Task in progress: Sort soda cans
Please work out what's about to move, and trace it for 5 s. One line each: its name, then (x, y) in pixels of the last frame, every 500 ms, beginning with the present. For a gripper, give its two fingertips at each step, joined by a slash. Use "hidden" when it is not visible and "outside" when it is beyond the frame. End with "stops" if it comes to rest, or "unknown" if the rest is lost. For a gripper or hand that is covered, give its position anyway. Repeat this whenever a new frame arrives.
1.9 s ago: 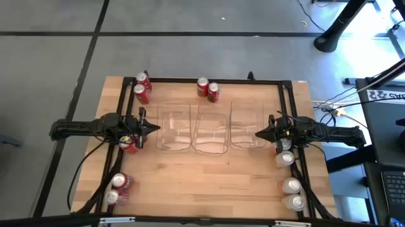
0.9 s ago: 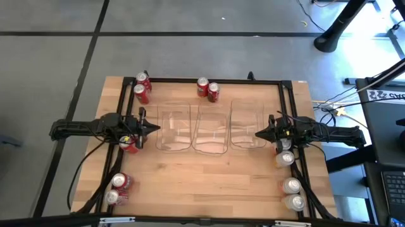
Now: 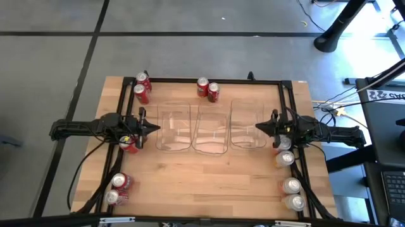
dark red soda can: (213, 92) (213, 92) (213, 92) (213, 92) (213, 92) (213, 92) (213, 92) (213, 92) (213, 92) (215, 90) (221, 84)
robot's left gripper: (160, 129)/(160, 129) (160, 128)/(160, 128) (160, 120)/(160, 120) (158, 113)/(158, 113) stops
robot's right gripper: (256, 125)/(256, 124) (261, 111)/(261, 110) (259, 104)/(260, 104) (248, 92)/(249, 91) (230, 73)/(231, 72) (212, 72)/(217, 65) (210, 81)/(217, 69) (209, 92)/(214, 81) (210, 95)/(216, 84) (211, 94)/(215, 85) (214, 84)/(220, 75)

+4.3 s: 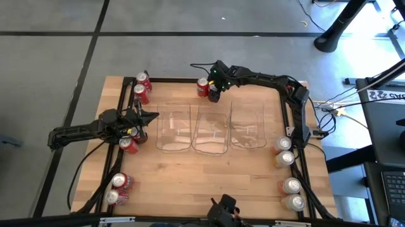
dark red soda can: (213, 92) (219, 86) (224, 81) (238, 92) (245, 104) (249, 111) stops
robot's right gripper: (210, 94)/(215, 86) (212, 89)/(217, 80) (222, 82)/(228, 73) (235, 95)/(241, 85) (242, 106)/(249, 96) (245, 111)/(252, 103) (245, 116)/(252, 107) stops

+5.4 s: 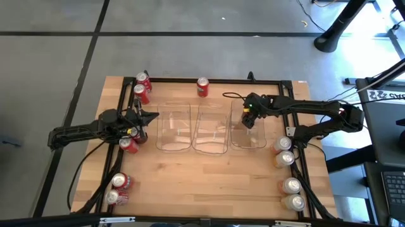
robot's left gripper: (159, 115)/(159, 115) (159, 115)/(159, 115) (155, 105)/(157, 111) (146, 81)/(155, 89) (139, 56)/(151, 61) (139, 62)/(150, 67) (136, 60)/(149, 66) (140, 65)/(153, 73) (137, 70)/(151, 76) (138, 75)/(151, 82) (139, 78)/(151, 87)
robot's right gripper: (244, 118)/(253, 107) (242, 112)/(250, 102) (233, 106)/(241, 94) (220, 95)/(225, 80) (219, 96)/(223, 81) (221, 100)/(224, 85) (221, 101)/(224, 86) (221, 103)/(224, 88) (221, 104)/(224, 89) (220, 108)/(221, 94) (218, 108)/(220, 94)

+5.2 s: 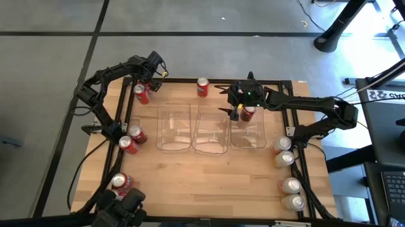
red soda can with blue label: (144, 82) (145, 82) (151, 79) (159, 76) (184, 83) (205, 96) (224, 110) (236, 116) stops
robot's left gripper: (139, 78)/(151, 87) (141, 79)/(149, 87) (144, 74)/(153, 83) (153, 67)/(162, 77) (178, 73)/(185, 85) (199, 89)/(204, 102) (220, 104)/(222, 118) (233, 106)/(234, 120) (234, 109)/(235, 122) (237, 109)/(238, 123) (241, 110)/(242, 123)
robot's right gripper: (218, 108)/(220, 93) (218, 108)/(220, 93) (224, 105)/(227, 90) (230, 104)/(234, 90) (236, 105)/(241, 92) (237, 117)/(241, 103) (245, 125)/(248, 110) (250, 134)/(251, 119) (251, 124)/(251, 121) (248, 122)/(248, 122) (248, 122)/(248, 122)

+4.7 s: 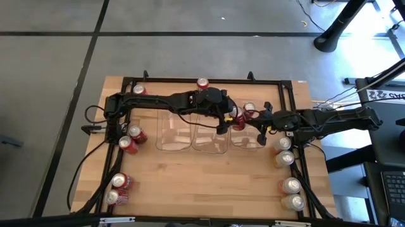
red soda can with blue label: (237, 119) (238, 116) (243, 119) (247, 124) (248, 124) (247, 124) (245, 125) stops
robot's left gripper: (239, 109)/(239, 122) (240, 107)/(241, 120) (245, 110)/(246, 122) (249, 115)/(251, 127) (248, 116)/(249, 127) (248, 115)/(250, 127) (248, 113)/(251, 127) (247, 110)/(249, 125) (221, 116)/(222, 132) (205, 122)/(208, 137) (195, 123)/(198, 138)
robot's right gripper: (246, 123)/(246, 122) (252, 117)/(252, 117) (258, 112)/(258, 112) (256, 113)/(256, 112) (256, 113)/(256, 113) (256, 113)/(256, 113) (256, 113)/(256, 113) (255, 114)/(256, 114) (250, 118)/(250, 118) (237, 119)/(237, 119) (232, 117)/(232, 117)

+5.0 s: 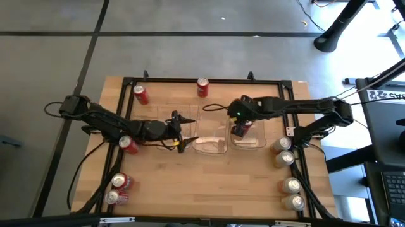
robot's right gripper: (232, 117)/(232, 117) (232, 122)/(232, 122) (235, 123)/(235, 123) (235, 124)/(235, 124) (235, 126)/(235, 126) (235, 127)/(235, 127) (236, 128)/(236, 128) (232, 123)/(232, 123) (236, 129)/(236, 129) (238, 128)/(238, 128) (242, 126)/(242, 126)

